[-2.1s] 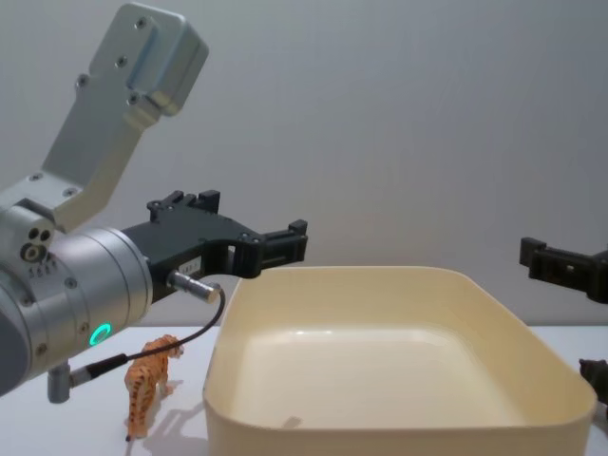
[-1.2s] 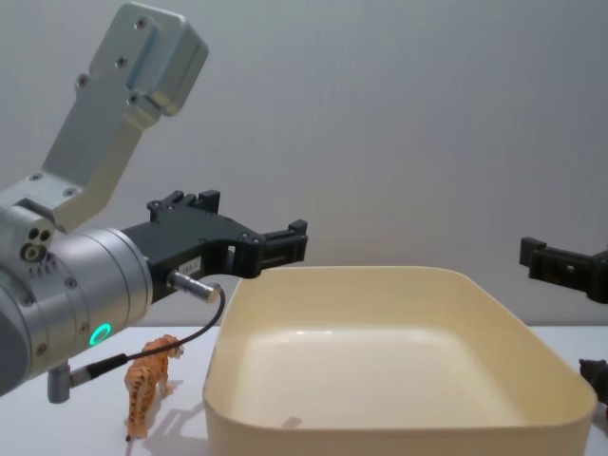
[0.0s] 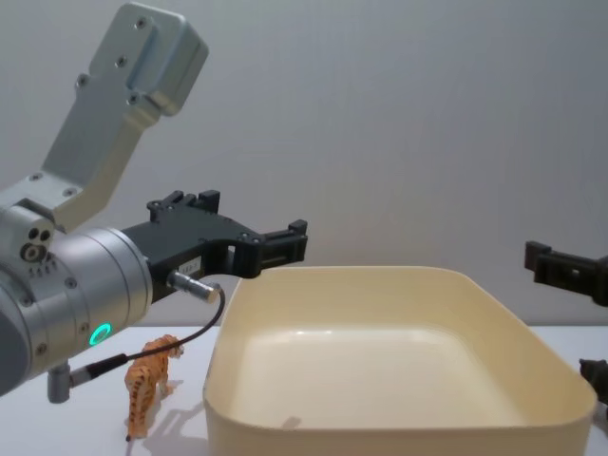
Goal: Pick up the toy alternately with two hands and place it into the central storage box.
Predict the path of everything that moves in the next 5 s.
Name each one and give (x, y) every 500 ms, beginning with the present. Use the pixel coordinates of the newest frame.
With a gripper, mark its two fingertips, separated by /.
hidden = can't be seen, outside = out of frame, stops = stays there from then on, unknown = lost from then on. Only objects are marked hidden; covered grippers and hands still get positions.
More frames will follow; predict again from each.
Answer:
tan toy cow: hidden hidden hidden hidden hidden hidden hidden hidden hidden (578, 228) (439, 353)
right gripper: (531, 256)/(606, 259) outside outside outside outside outside outside outside outside (565, 252)/(591, 243) (437, 294)/(480, 282)

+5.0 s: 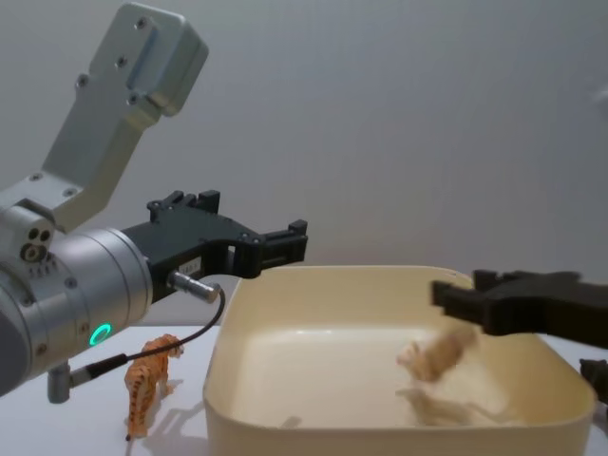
tan toy cow: (439, 353) (410, 395) (406, 398) stops
black toy panther: (602, 384) (602, 384) (602, 384) (602, 384) (602, 384) (602, 384) (602, 384) (601, 383) (595, 333) (582, 254) (495, 210)
right gripper: (437, 294)/(480, 282) (396, 301)/(465, 283) (511, 290)/(567, 279) outside outside outside (601, 406)/(606, 391) (601, 400)/(606, 387) (595, 345)/(606, 334) (578, 261)/(601, 252) (494, 216)/(517, 206)

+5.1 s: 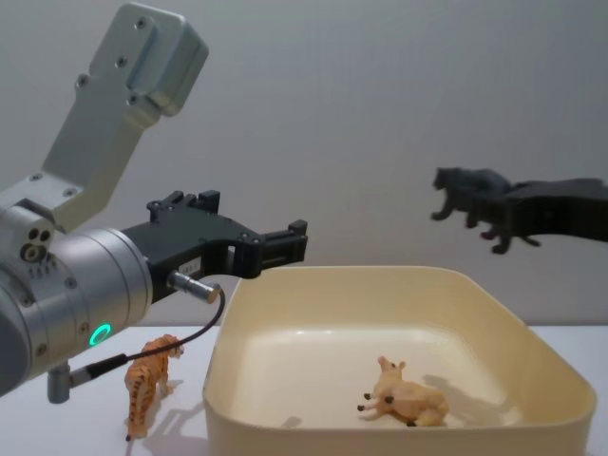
tan toy cow: (406, 398) (377, 402) (360, 405) stops
black toy panther: (478, 201) (471, 314) (467, 382) stops
orange striped toy tiger: (149, 378) (149, 378) (149, 378) (149, 378) (149, 378) (149, 378) (149, 378) (150, 377) (151, 377) (155, 347) (160, 309)
left gripper: (299, 237)/(210, 205) (299, 237)/(210, 205) (299, 238)/(209, 206) (271, 243)/(179, 214) (212, 266)/(116, 245) (177, 313)/(83, 293) (160, 354)/(72, 334) (157, 372)/(74, 353) (175, 376)/(102, 359) (179, 346)/(121, 331) (180, 308)/(137, 295)
right gripper: (477, 207)/(500, 197) (432, 212)/(483, 200) (429, 211)/(497, 197) (473, 202)/(543, 189) (487, 199)/(557, 186) (491, 198)/(561, 185) stops

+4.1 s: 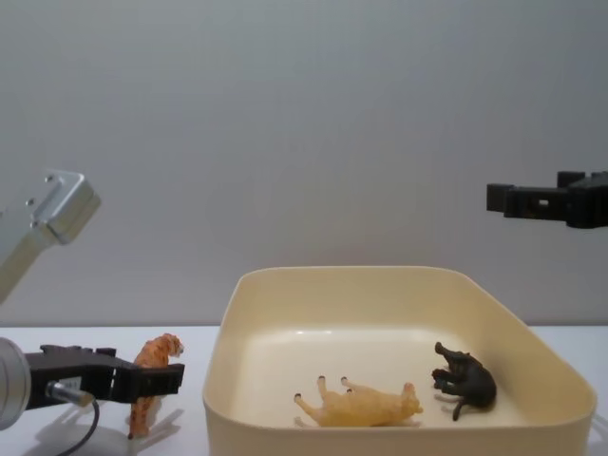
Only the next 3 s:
tan toy cow: (361, 406) (361, 406) (361, 406) (361, 406) (361, 406) (364, 406) (376, 408)
orange striped toy tiger: (151, 377) (156, 339) (161, 301) (174, 254) (238, 232) (294, 251) (313, 394)
left gripper: (178, 377)/(107, 360) (179, 339)/(124, 324) (180, 300)/(141, 288) (190, 254)/(162, 243) (254, 233)/(227, 219) (312, 222)/(285, 204) (340, 249)/(308, 219)

